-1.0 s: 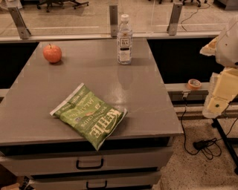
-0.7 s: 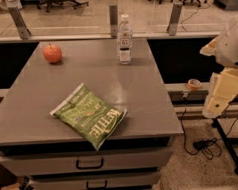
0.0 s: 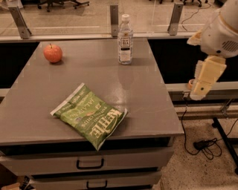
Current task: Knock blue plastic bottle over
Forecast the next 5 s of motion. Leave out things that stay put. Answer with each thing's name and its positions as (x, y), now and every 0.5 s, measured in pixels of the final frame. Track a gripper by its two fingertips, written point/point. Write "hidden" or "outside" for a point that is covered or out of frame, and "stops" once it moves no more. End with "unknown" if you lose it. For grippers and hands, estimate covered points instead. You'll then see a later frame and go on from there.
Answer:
clear plastic bottle with white cap: (125, 42) (125, 42) (125, 42) (125, 42) (125, 42) (125, 42) (124, 42) (116, 46) (92, 60) (86, 61) (86, 62)
robot gripper: (196, 98)/(192, 95) (180, 80)/(177, 77) (167, 69)/(164, 67) (155, 64)/(153, 62) (139, 58)/(137, 56) (126, 54)/(124, 51) (118, 52)/(117, 50) (109, 51)/(108, 48) (97, 50)/(96, 47) (94, 49)/(93, 46) (98, 48)/(96, 45)

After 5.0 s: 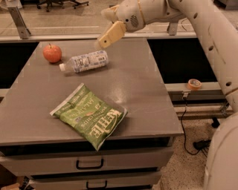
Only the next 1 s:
robot gripper: (98, 48)/(96, 45) (123, 41)/(122, 38) (154, 33)/(152, 31)

